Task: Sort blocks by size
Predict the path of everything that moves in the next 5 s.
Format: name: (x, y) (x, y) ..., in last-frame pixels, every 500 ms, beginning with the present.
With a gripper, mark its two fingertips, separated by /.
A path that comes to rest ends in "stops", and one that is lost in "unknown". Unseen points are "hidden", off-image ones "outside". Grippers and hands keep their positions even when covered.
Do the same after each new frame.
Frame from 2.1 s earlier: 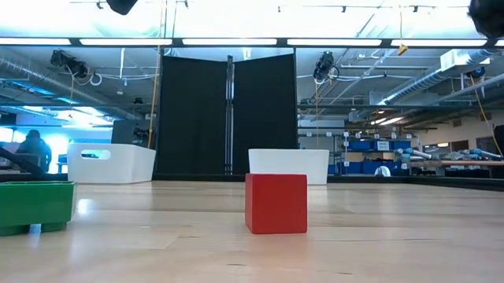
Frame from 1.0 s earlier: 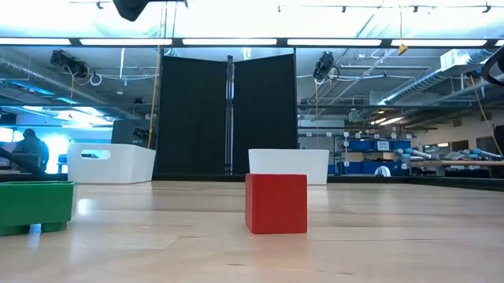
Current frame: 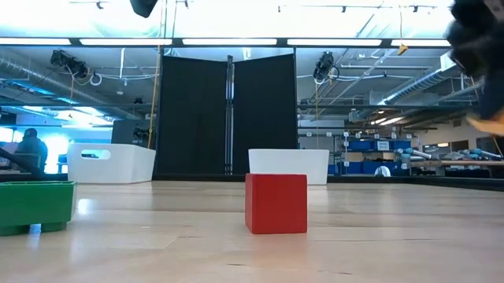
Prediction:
orange cube: (491, 121) (343, 43) (244, 30) (164, 27) (164, 18) (165, 9) (165, 10) (165, 12) (158, 14) (126, 22) hidden
robot's left gripper: outside (207, 7)/outside (176, 35)/(176, 20) (147, 28)/(141, 15) (166, 22)/(160, 11) (179, 17)/(175, 9) (179, 14)/(177, 11) (180, 14)/(177, 9) (178, 17)/(176, 13) (149, 28)/(146, 20) (50, 58)/(49, 47)
robot's right gripper: (487, 127)/(501, 138) (321, 35)/(326, 52) (231, 35)/(238, 50) (151, 22)/(158, 40) (160, 12)/(165, 29) outside/(161, 17) (157, 2)/(162, 20) outside/(161, 19) outside/(169, 22) (246, 19)/(262, 42) (335, 61)/(352, 65)

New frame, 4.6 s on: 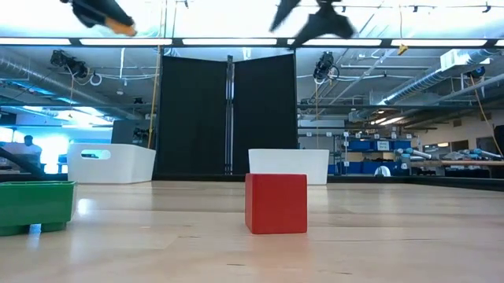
robot's left gripper: (137, 34)/(134, 26) (24, 59)/(24, 48) outside outside outside outside outside outside outside (58, 62)/(30, 25) (72, 146)/(21, 126)
robot's right gripper: (269, 32)/(285, 50) (342, 63)/(358, 66) (367, 95)/(383, 92) (363, 95)/(379, 93) (362, 93)/(378, 91) (361, 93)/(377, 91) (355, 91)/(371, 91) (351, 90)/(367, 92) (353, 92)/(368, 93) stops

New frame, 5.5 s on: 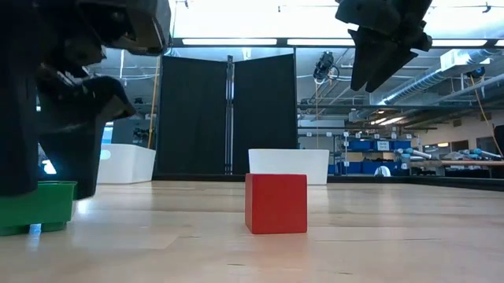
green toy brick: (33, 207) (41, 205) (39, 202) (34, 131) hidden hidden hidden hidden hidden hidden hidden
robot's left gripper: (84, 196)/(26, 193) (77, 217)/(21, 229) (55, 224)/(22, 230) (34, 161)/(10, 157) outside outside outside outside outside outside (137, 53)/(124, 46)
robot's right gripper: (356, 90)/(369, 91) (360, 88)/(372, 89) (357, 87)/(370, 88) (357, 87)/(370, 88) (357, 86)/(370, 87) (357, 85)/(370, 87) (352, 83)/(365, 86) (351, 83)/(365, 86) (350, 82)/(364, 86) (349, 82)/(363, 85) (339, 76)/(354, 84)

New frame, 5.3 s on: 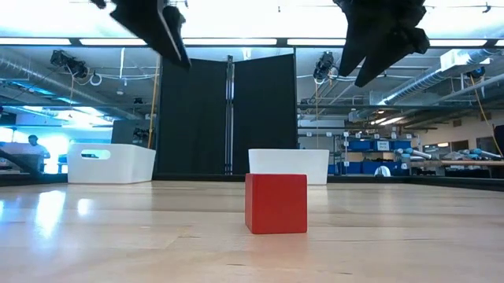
red toy brick: hidden hidden hidden hidden hidden hidden hidden hidden (493, 172) (442, 115) (349, 82)
robot's left gripper: (187, 66)/(176, 62) (167, 92)/(159, 85) (163, 98)/(156, 93) (164, 102)/(157, 101) (164, 104)/(155, 102) (166, 102)/(158, 100) (167, 102)/(159, 100) (171, 97)/(164, 96) (172, 96)/(166, 94) (173, 95)/(167, 93) (182, 79)/(182, 79)
robot's right gripper: (344, 77)/(359, 86) (363, 88)/(384, 94) (408, 100)/(462, 100) (475, 112)/outside outside outside outside outside outside (434, 124)/(459, 121) (334, 66)/(346, 67)

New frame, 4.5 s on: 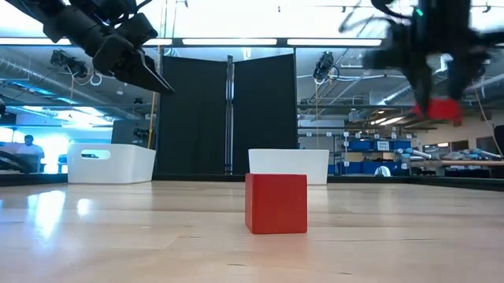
red toy brick: (438, 110) (343, 80) (301, 107) hidden hidden hidden hidden hidden hidden hidden hidden
robot's left gripper: (173, 94)/(167, 92) (182, 78)/(183, 78) stops
robot's right gripper: (429, 118)/(453, 115) (328, 66)/(340, 67) (295, 105)/(304, 107) (304, 152)/(312, 152) (302, 163)/(313, 162) (301, 163)/(313, 162) (289, 161)/(302, 161) (290, 161)/(303, 161) (288, 161)/(300, 161) (284, 161)/(295, 160) (284, 161)/(295, 160)

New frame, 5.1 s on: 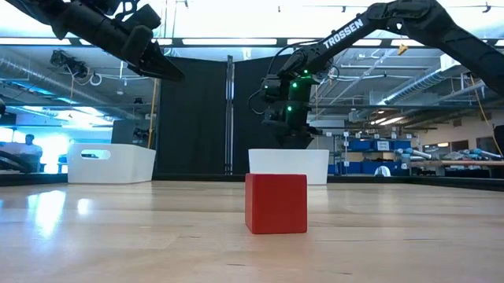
robot's right gripper: (284, 161)/(295, 160) (284, 161)/(295, 160) (287, 161)/(298, 162) (292, 159)/(303, 159) (298, 105)/(309, 107) (331, 107)/(344, 110) (322, 103)/(338, 111) (313, 94)/(328, 105) stops

